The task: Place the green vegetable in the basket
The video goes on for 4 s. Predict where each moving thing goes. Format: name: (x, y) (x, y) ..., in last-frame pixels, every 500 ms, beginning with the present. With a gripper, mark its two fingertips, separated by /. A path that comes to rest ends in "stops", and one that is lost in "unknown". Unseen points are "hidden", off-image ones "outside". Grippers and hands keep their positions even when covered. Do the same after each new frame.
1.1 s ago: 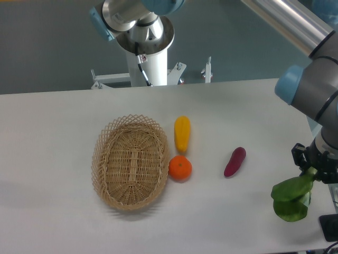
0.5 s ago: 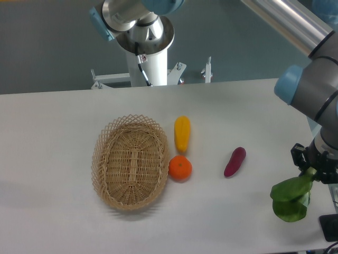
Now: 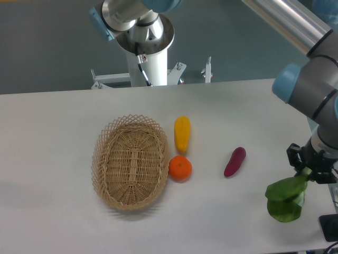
green bok choy: (287, 195) (255, 188) (195, 175) (148, 170) (128, 170) (127, 172) stops
gripper: (306, 181)/(298, 176) (276, 174)/(268, 168) (215, 160)/(209, 153) (166, 160)/(162, 153) (146, 161)/(140, 151) (147, 170)/(131, 146) (181, 193)/(159, 171) (257, 195)/(228, 175) (295, 187)/(266, 165)

